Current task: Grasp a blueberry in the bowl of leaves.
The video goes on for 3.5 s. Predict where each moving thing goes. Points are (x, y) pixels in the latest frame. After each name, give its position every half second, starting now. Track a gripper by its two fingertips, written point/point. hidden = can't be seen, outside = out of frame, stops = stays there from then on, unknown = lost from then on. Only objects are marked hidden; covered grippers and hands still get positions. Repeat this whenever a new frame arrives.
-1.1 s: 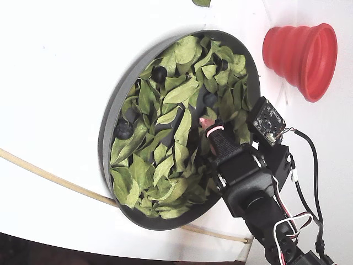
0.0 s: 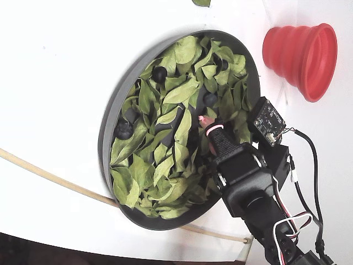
long narrow green leaf: (183, 127) (181, 127) (178, 130) (177, 131) (176, 132) (176, 132) (176, 128) (176, 128)
broad green leaf: (181, 156) (180, 157) (176, 163) stops
gripper: (214, 135)/(212, 128) (200, 139)/(198, 133) (200, 137)/(197, 130) (197, 136)/(195, 131) (197, 136)/(196, 134) (197, 136)/(196, 135) (200, 136)/(200, 135) (213, 134)/(212, 133)

